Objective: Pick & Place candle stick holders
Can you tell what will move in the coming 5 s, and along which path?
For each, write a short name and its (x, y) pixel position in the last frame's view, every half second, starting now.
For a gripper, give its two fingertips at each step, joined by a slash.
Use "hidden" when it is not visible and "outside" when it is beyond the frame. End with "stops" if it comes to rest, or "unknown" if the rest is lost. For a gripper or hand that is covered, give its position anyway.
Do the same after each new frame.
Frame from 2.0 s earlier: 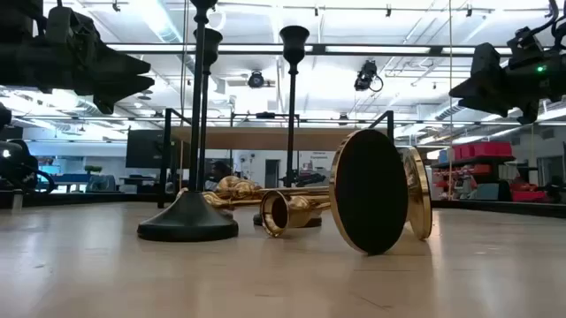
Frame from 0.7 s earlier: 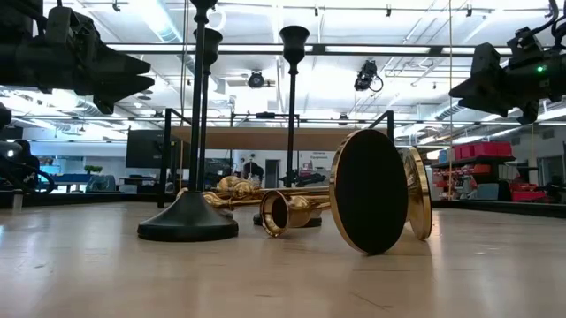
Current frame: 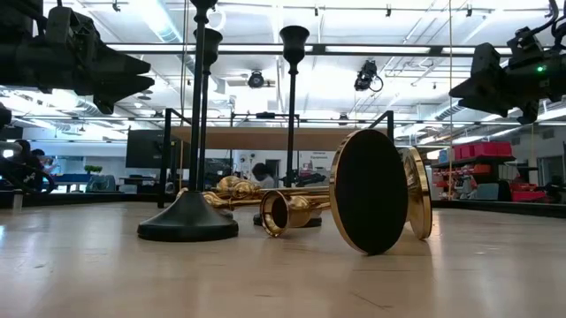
robot's right gripper: (447, 94)/(457, 102) (447, 93)/(457, 102) (446, 69)/(453, 80) outside/(436, 7) (384, 19)/(377, 33) (364, 39)/(353, 51) (358, 88)/(345, 94) (362, 112)/(349, 115) (358, 110)/(341, 119) (350, 93)/(331, 110) (296, 132)/(289, 144)

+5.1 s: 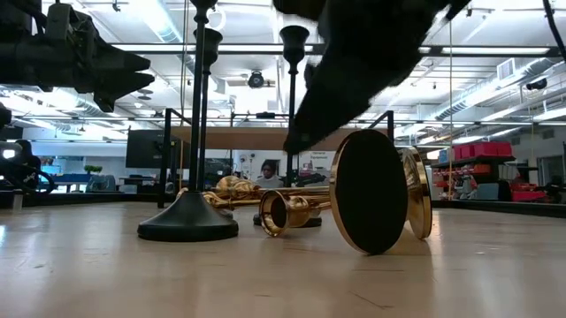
gold candlestick holder: (313, 192) (318, 192) (320, 192) (311, 191) (305, 177) (301, 111) (299, 57) hidden hidden (244, 2) (211, 2)
gold candlestick holder: (346, 200) (346, 200) (346, 200) (343, 200) (331, 200) (331, 200) (332, 200) stops
gold candlestick holder: (276, 198) (276, 198) (275, 198) (268, 196) (257, 196) (260, 198) (263, 199) stops
black candlestick holder: (193, 124) (193, 124) (193, 124) (191, 126) (184, 132) stops
robot's left gripper: (155, 80)/(151, 67) (155, 80)/(151, 67) (155, 80)/(151, 67) (155, 80)/(151, 67) (155, 80)/(151, 67) (155, 80)/(151, 67) (155, 80)/(151, 67) (155, 80)/(151, 67) (155, 80)/(151, 67) (155, 71)/(151, 57) (145, 22)/(134, 3)
robot's right gripper: (291, 147)/(288, 157) (317, 185)/(318, 194) (324, 193)/(326, 199) (330, 212)/(330, 213) (337, 206)/(337, 207) (313, 125)/(313, 126) (328, 51)/(328, 51) outside outside outside outside

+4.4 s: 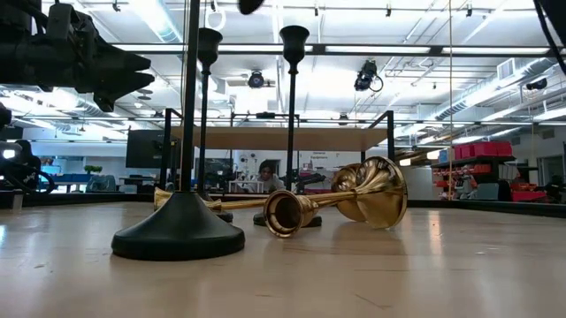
gold candlestick holder: (250, 2) (217, 2) (184, 3) (176, 4) (177, 5) (179, 7) (181, 11) (183, 14) (195, 42) (207, 76) (211, 88)
robot's left gripper: (155, 79)/(151, 66) (149, 33)/(139, 14) (140, 7)/outside outside outside outside outside outside (200, 24)/(200, 24) (223, 69)/(223, 69) (229, 100)/(229, 100)
robot's right gripper: outside outside outside outside outside outside outside outside outside/(239, 15) (279, 23)/(285, 36) outside

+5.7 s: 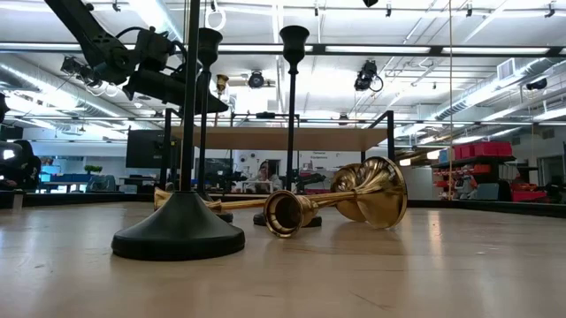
robot's left gripper: (228, 107)/(228, 106) (228, 105)/(229, 105) (227, 107)/(228, 106) (226, 107)/(231, 102) (218, 102)/(222, 97) (206, 102)/(210, 98) (204, 71)/(200, 59) (186, 54)/(171, 41) (180, 75)/(163, 62) (177, 77)/(159, 63) (199, 100)/(186, 90)

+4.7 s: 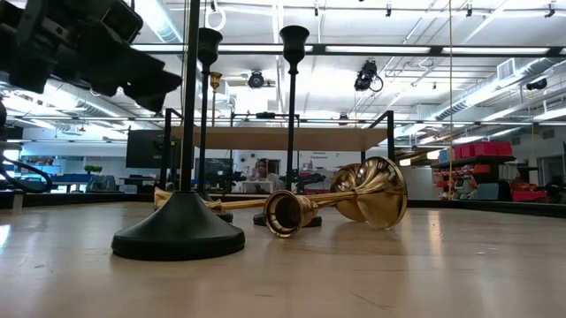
black candlestick holder: (203, 126) (203, 126) (203, 126) (204, 116) (205, 106) (215, 87) (239, 54) (264, 21) (272, 22) (276, 23) (286, 26)
robot's left gripper: (183, 82)/(166, 70) (203, 91)/(188, 79) (213, 99)/(200, 87) (225, 100)/(213, 89) (220, 96)/(219, 95) (218, 56)/(218, 56) outside outside outside outside outside

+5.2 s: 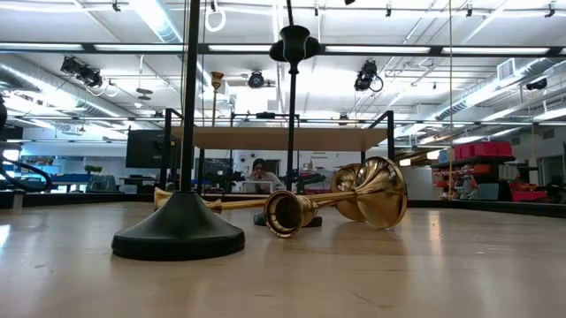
black candlestick holder: (292, 27) (333, 41) (353, 72) (350, 90) (348, 96) stops
robot's left gripper: outside (219, 11)/(215, 3) (216, 62)/(212, 55) (217, 62)/(214, 55) (217, 63)/(214, 55) (217, 63)/(214, 56) (217, 63)/(214, 56) (217, 63)/(214, 56) (214, 59)/(210, 51) (214, 57)/(209, 48) (199, 38)/(184, 24)
robot's right gripper: outside (327, 24)/(327, 24) (347, 70)/(347, 70) (344, 93)/(344, 93) (343, 100)/(343, 100) (342, 99)/(344, 100) (341, 98)/(344, 100) (337, 96)/(341, 99) (335, 95)/(347, 99) (345, 73)/(355, 81) (350, 21)/(347, 41)

